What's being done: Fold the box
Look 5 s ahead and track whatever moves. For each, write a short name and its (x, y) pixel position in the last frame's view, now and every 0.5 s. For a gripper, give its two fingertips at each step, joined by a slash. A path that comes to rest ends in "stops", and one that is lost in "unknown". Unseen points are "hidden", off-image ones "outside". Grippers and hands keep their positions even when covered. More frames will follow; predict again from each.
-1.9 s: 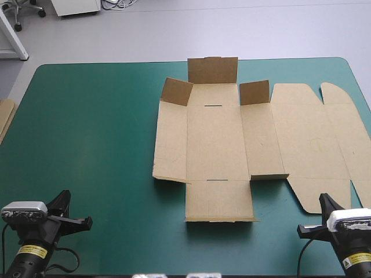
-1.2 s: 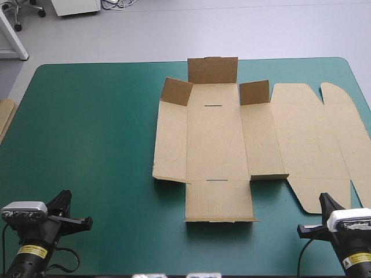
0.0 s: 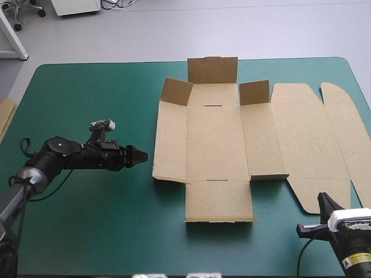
brown cardboard box: (260, 141) (260, 141) (260, 141) (261, 141) (261, 140) (233, 151) (220, 168) (216, 172) (209, 180) (198, 193) (197, 191)
left gripper: (143, 155)/(147, 156) (150, 152)/(155, 151) (162, 153)/(169, 150) (171, 152)/(177, 150) (176, 149)/(179, 147) (155, 123)/(158, 123) (160, 105)/(161, 107) (174, 99)/(175, 101) (179, 113)/(179, 115) (176, 123)/(175, 125) (173, 119)/(173, 122)
right gripper: (320, 193)/(325, 193) (320, 193)/(325, 192) (320, 192)/(325, 191) (320, 191)/(325, 191) (321, 191)/(325, 190) (331, 184)/(336, 184) (339, 182)/(344, 181) (343, 182)/(347, 181) (344, 170)/(349, 169) (339, 166)/(344, 165) (329, 157)/(334, 156)

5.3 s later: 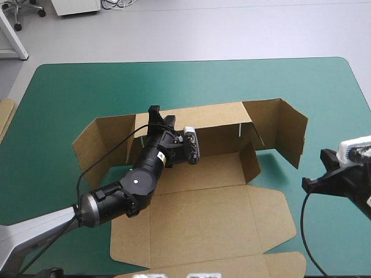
brown cardboard box: (197, 188) (199, 192) (197, 194) (201, 197) (198, 198) (196, 199) (195, 200) (194, 200) (194, 200) stops
left gripper: (172, 116)/(172, 119) (173, 131)/(173, 134) (171, 134)/(171, 137) (176, 138)/(176, 141) (176, 138)/(176, 141) (176, 138)/(176, 141) (176, 138)/(176, 141) (176, 138)/(176, 141) (176, 138)/(176, 141) (175, 138)/(175, 140) (172, 137)/(172, 140)
right gripper: (323, 151)/(328, 149) (309, 102)/(313, 99) (288, 84)/(292, 81) (278, 95)/(282, 92) (274, 119)/(277, 116) (269, 142)/(273, 140) (264, 161)/(267, 159) (256, 165)/(259, 163) (249, 169)/(251, 166) (240, 164)/(243, 162) (237, 158)/(243, 154)

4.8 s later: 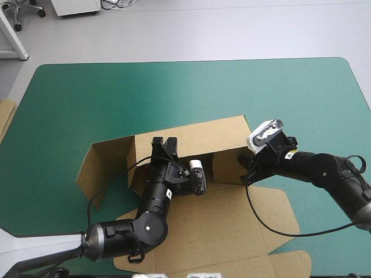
brown cardboard box: (193, 198) (193, 197) (193, 197) (194, 197) (194, 197) (193, 194) (194, 190) (195, 189) (196, 188) (200, 186) (203, 183)
left gripper: (173, 137)/(173, 140) (171, 137)/(171, 140) (172, 137)/(172, 140) (173, 138)/(173, 141) (174, 138)/(174, 141) (176, 127)/(174, 142) (180, 136)/(177, 155) (145, 114)/(152, 136) (97, 88)/(111, 109) (70, 97)/(80, 108) (46, 105)/(52, 106)
right gripper: (238, 159)/(241, 157) (237, 158)/(246, 150) (236, 157)/(246, 150) (236, 157)/(245, 150) (236, 157)/(245, 150) (237, 151)/(243, 147) (239, 146)/(243, 144) (240, 145)/(244, 143) (242, 142)/(247, 141) (247, 135)/(251, 133) (251, 127)/(255, 125)

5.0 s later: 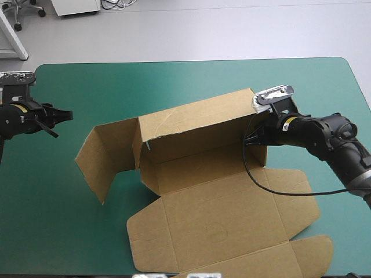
brown cardboard box: (203, 184) (203, 175) (198, 164) (197, 159) (198, 163) (198, 167) (198, 170) (198, 171) (202, 167) (202, 160) (197, 164)
right gripper: (251, 129)/(256, 127) (248, 111)/(253, 109) (244, 102)/(249, 101) (237, 102)/(250, 100) (236, 106)/(252, 102) (235, 119)/(251, 115) (232, 136)/(247, 132) (238, 132)/(247, 130) (249, 120)/(254, 119) (257, 109)/(262, 109) (249, 119)/(254, 119)

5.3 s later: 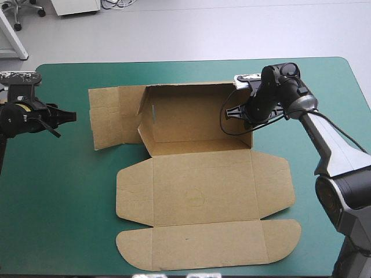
brown cardboard box: (197, 173) (201, 166) (200, 158) (199, 155) (199, 155) (199, 155) (202, 162) (212, 140) (225, 106) (208, 111) (214, 117)
left gripper: (50, 104)/(56, 105) (50, 104)/(56, 105) (50, 104)/(56, 105) (50, 105)/(56, 106) (50, 106)/(55, 107) (49, 107)/(55, 108) (49, 107)/(55, 108) (54, 103)/(60, 104) (61, 97)/(66, 99) (82, 92)/(84, 94) (104, 84)/(106, 87)
right gripper: (245, 127)/(251, 126) (241, 112)/(256, 109) (247, 104)/(254, 103) (241, 100)/(247, 99) (235, 104)/(243, 103) (231, 112)/(246, 110) (237, 116)/(246, 114) (259, 91)/(265, 89) (287, 57)/(293, 55) (279, 58)/(284, 57) (278, 63)/(284, 62)

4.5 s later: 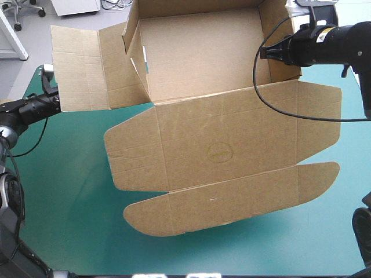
brown cardboard box: (208, 111) (214, 117) (221, 124) (227, 130) (228, 130) (229, 129) (229, 129) (209, 139) (189, 148) (189, 153) (189, 161)
left gripper: (82, 92)/(85, 94) (105, 84)/(107, 86) (128, 76)/(129, 79) (151, 68)/(151, 71) (156, 68)/(157, 70) (161, 68)/(163, 70) (166, 67)/(168, 69) (155, 79)/(159, 80) (145, 90)/(149, 91) (132, 102)/(142, 103) (134, 109)/(139, 109)
right gripper: (278, 58)/(284, 57) (278, 64)/(284, 62) (279, 69)/(284, 68) (279, 75)/(285, 74) (278, 75)/(284, 74) (278, 75)/(284, 74) (277, 76)/(283, 75) (256, 88)/(261, 87) (234, 99)/(239, 99) (231, 106)/(236, 105) (229, 113)/(234, 112)

